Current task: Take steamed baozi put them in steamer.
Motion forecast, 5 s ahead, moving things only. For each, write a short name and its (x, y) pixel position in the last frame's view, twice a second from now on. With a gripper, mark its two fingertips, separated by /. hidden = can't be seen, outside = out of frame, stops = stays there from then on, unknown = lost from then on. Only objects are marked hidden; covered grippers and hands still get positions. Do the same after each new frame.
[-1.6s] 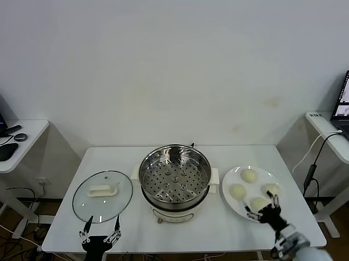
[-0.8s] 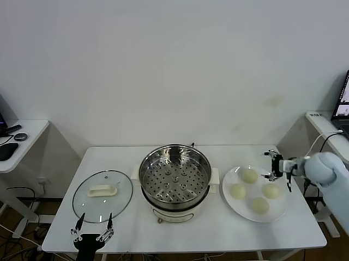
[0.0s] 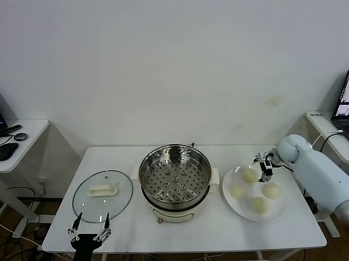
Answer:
white baozi: (249, 176) (250, 174) (250, 172) (248, 164) (231, 138) (190, 139) (181, 151) (175, 162) stops
robot's left gripper: (81, 213)/(107, 213) (81, 213)/(107, 213) (81, 213)/(107, 213) (81, 211)/(107, 212) (82, 206)/(108, 207) (76, 205)/(103, 205) (72, 206)/(99, 205) (71, 206)/(99, 205) (70, 205)/(98, 204) (68, 201)/(96, 200) (68, 200)/(96, 200)
robot's right gripper: (252, 165)/(256, 181) (248, 167)/(252, 184) (249, 170)/(252, 181) (250, 157)/(252, 167) (221, 125)/(226, 135) (172, 144)/(182, 152) (166, 159)/(178, 162) (168, 162)/(182, 163) (167, 156)/(187, 161) (212, 147)/(227, 164) (243, 166)/(253, 185)

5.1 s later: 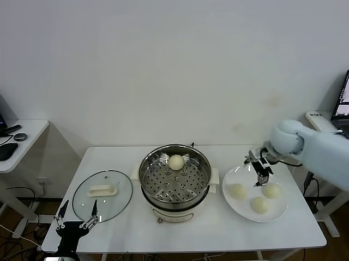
white baozi: (238, 191) (237, 191) (237, 190) (225, 183) (205, 171) (185, 160) (167, 165) (159, 174) (157, 176) stops
robot's left gripper: (68, 200)/(95, 200) (64, 203)/(92, 203) (64, 204)/(91, 203) (63, 203)/(91, 203) (67, 199)/(94, 200) (65, 196)/(92, 197) (62, 196)/(90, 196) (61, 196)/(89, 195) (61, 194)/(89, 193) (65, 193)/(93, 193) (65, 195)/(93, 195)
robot's right gripper: (244, 169)/(253, 188) (236, 179)/(244, 197) (233, 183)/(239, 198) (236, 184)/(239, 193) (234, 157)/(237, 167) (189, 147)/(192, 158) (160, 163)/(162, 173) (154, 170)/(156, 183) (166, 156)/(170, 175) (221, 153)/(229, 173) (254, 174)/(264, 194)

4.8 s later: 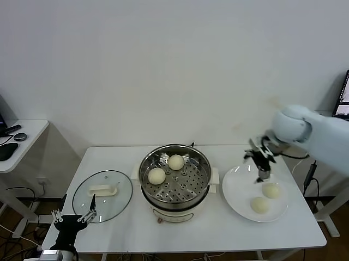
white baozi: (260, 205) (260, 205) (260, 205) (255, 195) (248, 179) (241, 162) (216, 170) (186, 183) (175, 191) stops
robot's left gripper: (65, 194)/(93, 194) (64, 197)/(92, 197) (62, 199)/(90, 199) (62, 199)/(90, 199) (61, 198)/(89, 198) (60, 194)/(89, 194) (59, 195)/(88, 195) (55, 196)/(84, 195) (53, 198)/(82, 196) (53, 195)/(82, 194) (58, 193)/(87, 193)
robot's right gripper: (246, 165)/(256, 185) (260, 184)/(269, 204) (258, 193)/(266, 212) (257, 198)/(262, 213) (258, 196)/(261, 205) (243, 161)/(246, 170) (189, 154)/(196, 163) (168, 182)/(179, 185) (170, 192)/(184, 194) (169, 174)/(190, 180) (219, 146)/(231, 164)

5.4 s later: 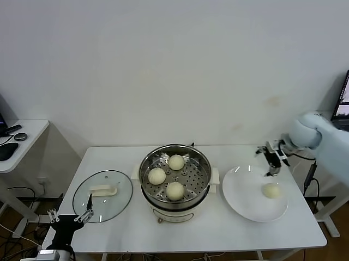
white baozi: (271, 191) (271, 191) (271, 191) (272, 188) (263, 170) (224, 156) (198, 165) (192, 172) stops
robot's right gripper: (257, 158)/(265, 177) (269, 174)/(276, 192) (269, 182)/(275, 198) (272, 185)/(275, 194) (264, 165)/(267, 175) (217, 146)/(219, 156) (196, 163)/(198, 173) (194, 168)/(195, 178) (193, 163)/(195, 181) (194, 153)/(194, 174) (202, 135)/(193, 155)

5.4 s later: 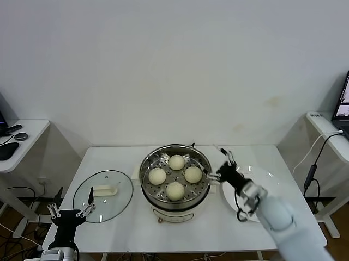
glass lid with cream handle: (103, 196) (103, 196) (103, 196) (103, 196) (103, 196) (103, 196) (103, 196) (99, 196) (83, 191) (97, 177) (133, 171)
robot's left gripper: (61, 188)/(91, 187) (47, 186)/(76, 190) (79, 189)/(89, 201) (98, 182)/(101, 194) (102, 180)/(103, 192) (101, 177)/(101, 189) (101, 175)/(102, 184) (100, 180)/(100, 182) (83, 174)/(83, 175) (85, 154)/(86, 156) (130, 149)/(130, 151)
robot's right gripper: (218, 146)/(201, 162) (266, 182)/(243, 190) (290, 202)/(264, 204) (289, 210)/(264, 211) (287, 213)/(263, 213) (286, 214)/(261, 215) (283, 214)/(259, 215) (282, 212)/(257, 213) (277, 207)/(254, 210) (270, 206)/(247, 210) (264, 207)/(241, 211)

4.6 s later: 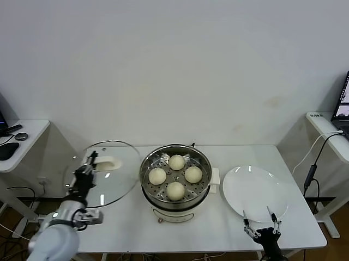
glass lid with cream handle: (102, 174) (141, 170) (162, 168) (170, 170) (175, 171) stops
robot's left gripper: (94, 152)/(96, 154) (136, 148)/(137, 150) (159, 146)/(159, 148) (168, 149)/(168, 151) (173, 152)/(173, 154) (174, 153)/(174, 154) (174, 153)/(174, 154) (175, 152)/(176, 160) (156, 161)/(171, 177) (112, 197)/(138, 202) (87, 223)/(113, 221)
robot's right gripper: (270, 206)/(247, 210) (263, 207)/(240, 211) (260, 208)/(238, 213) (259, 210)/(237, 214) (260, 209)/(238, 214) (259, 209)/(237, 214) (258, 210)/(236, 215) (257, 210)/(236, 215) (256, 210)/(234, 215) (253, 210)/(232, 216) (250, 211)/(229, 217)

